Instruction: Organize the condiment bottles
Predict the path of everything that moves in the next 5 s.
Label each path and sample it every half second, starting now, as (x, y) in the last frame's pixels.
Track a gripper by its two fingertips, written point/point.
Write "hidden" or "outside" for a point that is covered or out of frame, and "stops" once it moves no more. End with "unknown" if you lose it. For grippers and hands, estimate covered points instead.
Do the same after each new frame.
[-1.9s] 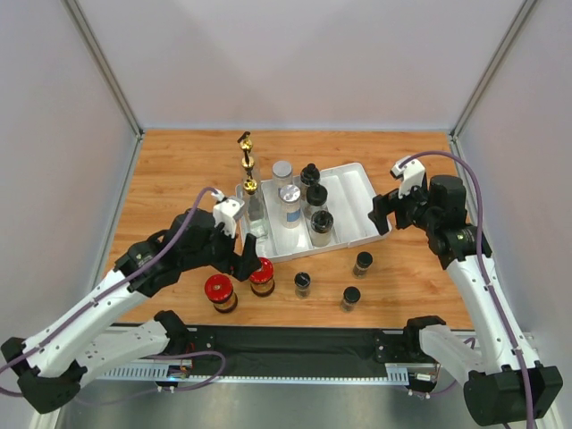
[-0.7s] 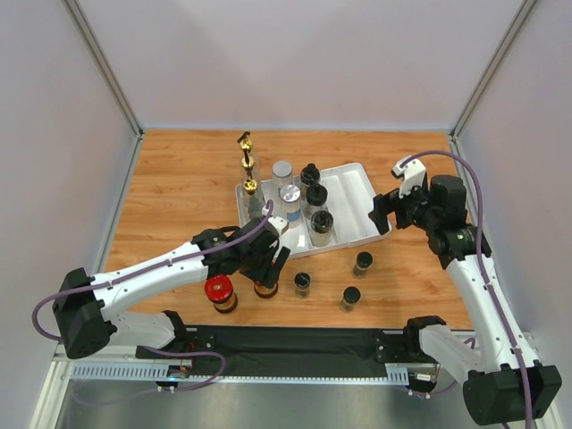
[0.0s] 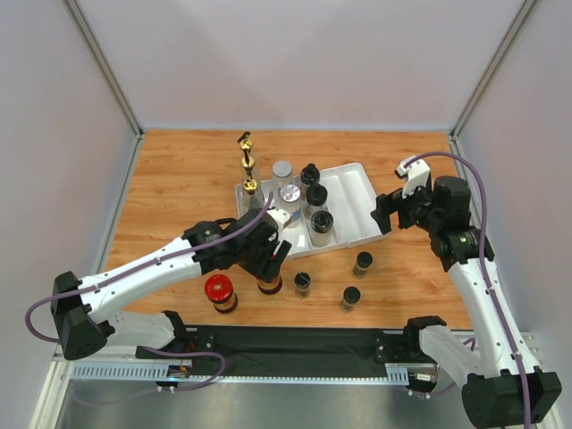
red-lidded sauce jar: (269, 273) (280, 254) (299, 243) (320, 237) (341, 231) (351, 223) (355, 213) (348, 202) (342, 194) stops
robot's left gripper: (256, 260)/(277, 273) (264, 239)/(284, 255) (286, 226)/(306, 243) (309, 222)/(328, 239) (331, 212)/(350, 228) (344, 203)/(362, 219) (348, 195)/(365, 210) (340, 185)/(357, 200) (333, 177)/(350, 192) (334, 177)/(350, 191) (335, 170)/(355, 187)
robot's right gripper: (372, 212)/(401, 197) (372, 212)/(402, 197) (373, 212)/(403, 196) (376, 210)/(406, 195) (387, 204)/(420, 194) (399, 201)/(434, 195) (403, 200)/(438, 196) stops

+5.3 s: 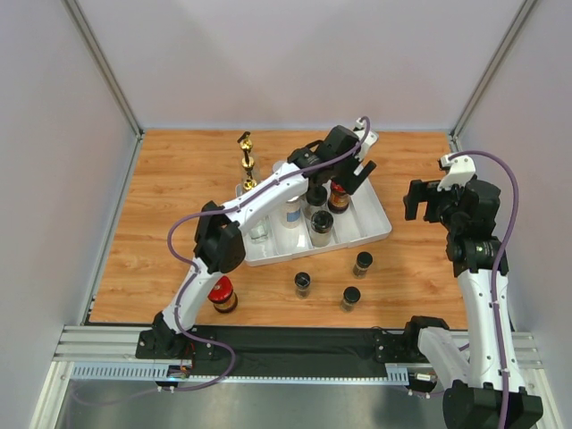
red-lidded sauce jar: (221, 294) (221, 294) (221, 294) (221, 294) (221, 294) (221, 294) (222, 295) (242, 302) (267, 287) (292, 245) (328, 218)
robot's left gripper: (336, 164)/(357, 183) (312, 122)/(340, 147) (223, 162)/(256, 185) (167, 198)/(206, 209) (141, 210)/(181, 213) (130, 214)/(172, 213) (123, 215)/(165, 212) (123, 216)/(164, 213) (124, 216)/(166, 213) stops
robot's right gripper: (405, 197)/(441, 193) (392, 203)/(424, 192) (362, 252)/(371, 219) (318, 277)/(306, 243) (258, 290)/(245, 256) (229, 299)/(223, 265) (216, 306)/(213, 282) (239, 314)/(232, 291) (264, 299)/(253, 275) (288, 255)/(284, 229) (322, 220)/(326, 196)

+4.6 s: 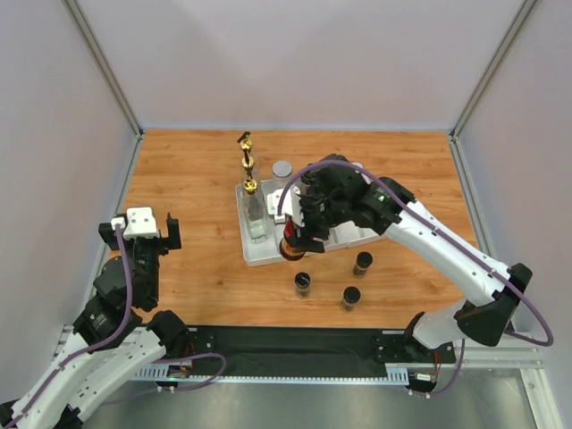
red-lidded sauce jar: (296, 239) (333, 215) (353, 207) (351, 211) (349, 214) stops
robot's right gripper: (293, 249)/(289, 222) (326, 217)/(332, 194) (347, 205)/(357, 187) (340, 207)/(351, 190) (341, 215)/(351, 199) (341, 215)/(351, 199) (342, 214)/(355, 194) (342, 210)/(358, 185) (355, 225)/(366, 192) (371, 263)/(368, 229) (368, 275)/(361, 246)

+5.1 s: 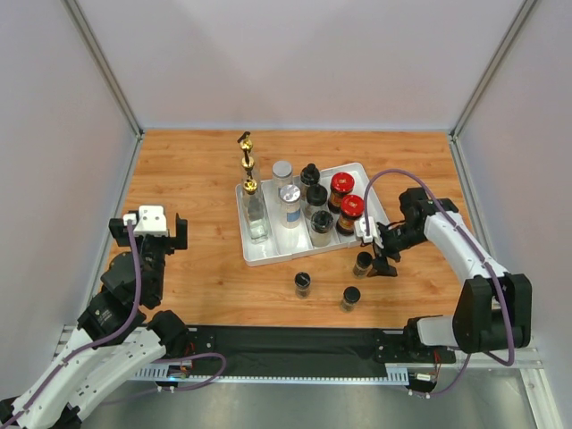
small black-capped spice shaker: (362, 265) (362, 266) (366, 263) (370, 241) (373, 209) (373, 186) (367, 186) stops
robot's left gripper: (136, 212)/(176, 213) (136, 212)/(177, 213) (136, 212)/(177, 213) (137, 212)/(177, 213) (137, 212)/(178, 213) (137, 212)/(178, 213) (137, 212)/(178, 213) (137, 212)/(178, 213) (138, 212)/(178, 213) (151, 208)/(190, 214) (200, 224)/(231, 240)
robot's right gripper: (367, 275)/(361, 247) (363, 272)/(359, 256) (364, 269)/(362, 256) (381, 243)/(385, 231) (382, 195)/(390, 187) (371, 181)/(379, 176) (364, 183)/(372, 177) (363, 189)/(375, 180) (365, 184)/(383, 171) (378, 191)/(402, 175) (373, 215)/(396, 195)

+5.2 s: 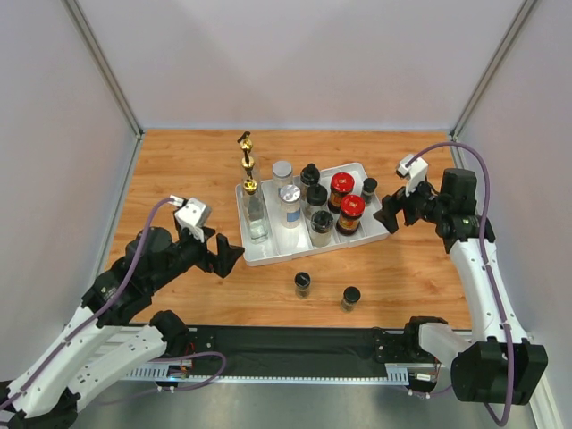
small black-capped spice shaker: (302, 284) (302, 284) (302, 284) hidden hidden (316, 272) (334, 255) (359, 232) (366, 223) (372, 215) (372, 213)
robot's left gripper: (217, 231)/(244, 248) (256, 263)/(276, 284) (273, 271)/(294, 293) (296, 270)/(318, 292) (299, 278)/(310, 288) (304, 268)/(315, 280) (316, 242)/(327, 255) (354, 219)/(363, 233) (373, 202)/(381, 216) (376, 197)/(384, 210) (363, 199)/(373, 211)
robot's right gripper: (374, 214)/(397, 195) (375, 215)/(397, 196) (375, 215)/(397, 196) (375, 215)/(398, 196) (376, 215)/(399, 196) (377, 214)/(400, 196) (386, 205)/(413, 191) (408, 191)/(442, 187) (419, 183)/(455, 183) (410, 193)/(444, 187) (381, 233)/(399, 204)

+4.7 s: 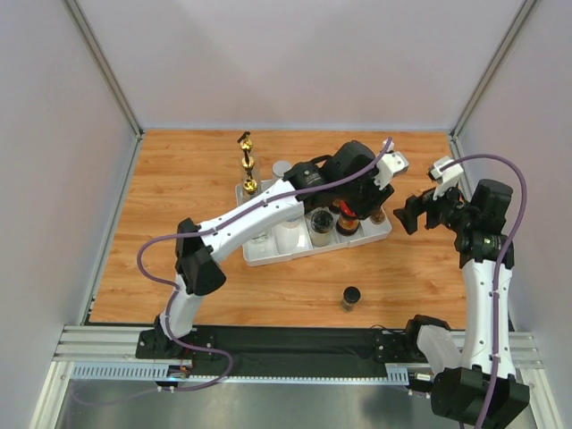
small black-capped spice shaker: (375, 211) (369, 221) (366, 224) (364, 224) (361, 224) (354, 228) (349, 233) stops
robot's left gripper: (369, 199)/(378, 212) (361, 204)/(371, 216) (353, 205)/(364, 216) (352, 205)/(364, 215) (348, 211)/(360, 219) (344, 214)/(353, 225) (342, 218)/(345, 234) (343, 225)/(345, 243) stops
robot's right gripper: (395, 210)/(423, 193) (374, 240)/(387, 209) (355, 233)/(367, 208) (356, 225)/(368, 203) (353, 230)/(363, 205) (346, 240)/(353, 213) (339, 253)/(342, 227) (334, 251)/(336, 232) (335, 253)/(337, 233) (335, 254)/(338, 233) (337, 252)/(339, 239)

